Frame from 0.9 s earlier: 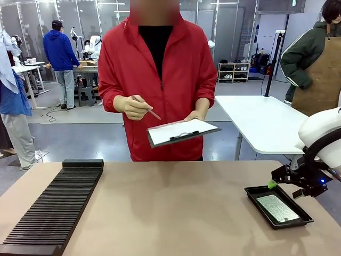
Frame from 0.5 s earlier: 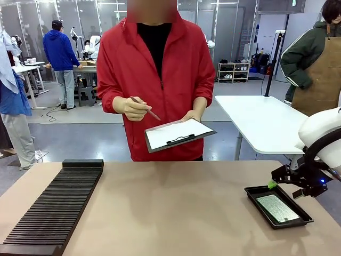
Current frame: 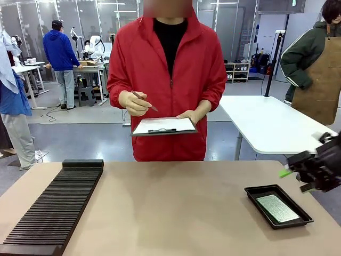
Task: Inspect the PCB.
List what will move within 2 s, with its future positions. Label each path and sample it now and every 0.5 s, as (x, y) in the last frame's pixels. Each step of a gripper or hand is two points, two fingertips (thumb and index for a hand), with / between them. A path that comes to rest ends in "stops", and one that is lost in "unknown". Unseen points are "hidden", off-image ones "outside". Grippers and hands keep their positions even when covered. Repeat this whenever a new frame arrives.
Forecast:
clipboard with white paper: (164, 126) (165, 114) (169, 114) (172, 115) (175, 117)
pen: (144, 101) (155, 99) hidden hidden hidden
hand on the left: (146, 96)/(151, 106) (161, 99)/(159, 107) (166, 105)/(169, 109) (164, 108)/(168, 113) (156, 110)/(160, 119)
hand on the right: (177, 117)/(179, 125) (186, 109)/(174, 117) (192, 109)/(179, 118) (194, 111)/(184, 119) (191, 114)/(188, 121)
robot's right gripper: (298, 191)/(278, 177) outside/(340, 166) outside stops

